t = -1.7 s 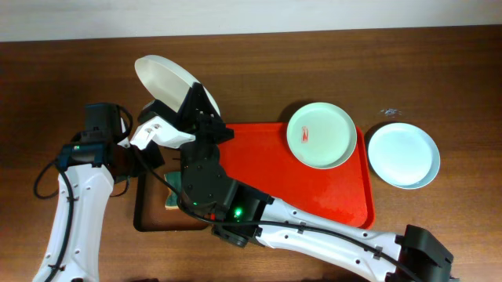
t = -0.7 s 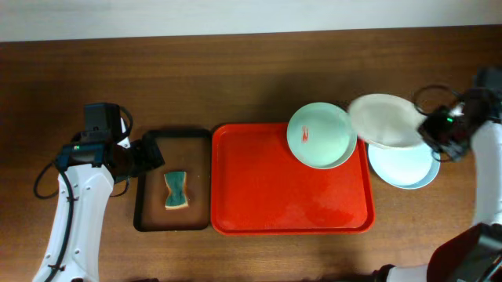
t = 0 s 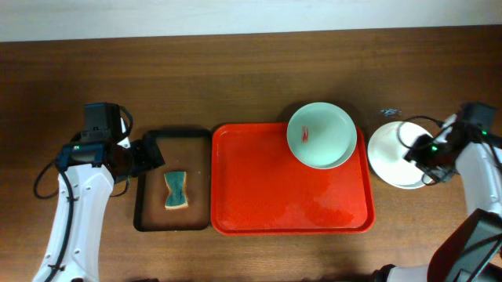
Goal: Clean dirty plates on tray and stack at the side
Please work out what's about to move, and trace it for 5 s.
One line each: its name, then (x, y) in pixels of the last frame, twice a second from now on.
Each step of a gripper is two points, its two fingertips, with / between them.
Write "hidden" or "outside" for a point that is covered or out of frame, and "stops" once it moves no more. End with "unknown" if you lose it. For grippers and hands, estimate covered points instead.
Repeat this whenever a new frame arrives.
pale green plate: (322, 136) (322, 136) (319, 139) (296, 156) (268, 174) stops
robot's left gripper: (120, 174)/(157, 157) (120, 174)/(157, 157) (120, 174)/(157, 157) (120, 174)/(157, 157) (120, 174)/(157, 157) (120, 174)/(157, 157) (120, 174)/(157, 157) (121, 171)/(158, 154) (163, 184)/(175, 181) (173, 189)/(182, 187) (179, 194)/(179, 194)
robot's right gripper: (403, 155)/(420, 166) (344, 147)/(359, 149) (351, 145)/(355, 146) (323, 168)/(324, 168) (301, 173)/(305, 174) (304, 177)/(304, 177) (303, 171)/(307, 171) (307, 174)/(307, 174) (303, 178)/(303, 178) stops

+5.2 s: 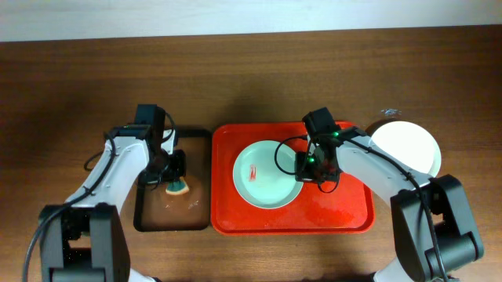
pale green plate: (268, 174) (264, 176) (262, 177) (260, 178) (257, 179) stops
green and yellow sponge: (177, 177) (178, 164) (182, 159) (192, 160) (210, 160) (228, 160) (237, 166) (234, 169) (240, 170) (247, 176) (241, 175)
robot's left gripper: (179, 177)/(179, 177) (182, 163)/(182, 163) (189, 159)/(189, 159) (208, 154)/(208, 154) (242, 171)/(242, 171) (244, 174)/(244, 174) (234, 173)/(234, 173) (250, 177)/(250, 177) (238, 179)/(238, 179) (239, 174)/(239, 174) (242, 167)/(242, 167)
robot's right gripper: (303, 178)/(303, 178) (296, 181)/(297, 182) (296, 182)/(296, 182) (293, 183)/(294, 183) (292, 182)/(293, 182) (286, 184)/(287, 184) stops

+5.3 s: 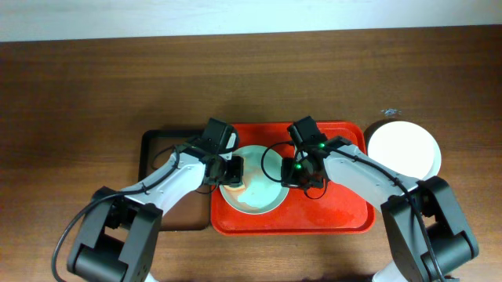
pale green plate: (254, 179) (254, 179) (254, 179) (257, 172) (259, 143) (242, 131) (233, 121) (294, 115) (373, 122) (406, 153) (405, 154)
green and yellow sponge: (234, 174) (197, 153) (186, 172) (178, 187) stops
robot's left gripper: (237, 176)/(237, 176) (199, 155)/(199, 155) (169, 165)/(193, 159) (146, 144)/(186, 135) stops
robot's right gripper: (287, 183)/(288, 183) (288, 183)/(288, 183) (287, 183)/(288, 183) (287, 183)/(287, 183) (299, 145)/(299, 145) (281, 140)/(281, 140) (264, 120)/(264, 120) (276, 122)/(277, 122) (431, 131)/(431, 131) (409, 156)/(433, 178) (338, 151)/(371, 153)

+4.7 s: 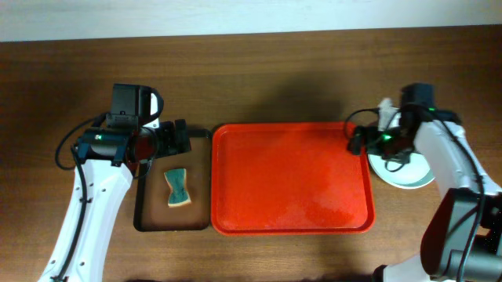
robot's left gripper: (146, 144)/(186, 136) (146, 144)/(186, 136) (146, 144)/(186, 136) (146, 144)/(186, 136) (146, 144)/(186, 136) (146, 144)/(186, 136) (146, 144)/(186, 136) (131, 168)/(175, 160) (123, 165)/(169, 174) (140, 176)/(181, 180) (140, 175)/(182, 181)
robot's right gripper: (348, 149)/(381, 155) (338, 151)/(370, 153) (314, 151)/(353, 132) (348, 175)/(398, 156) (339, 176)/(380, 167) (350, 172)/(392, 167) stops

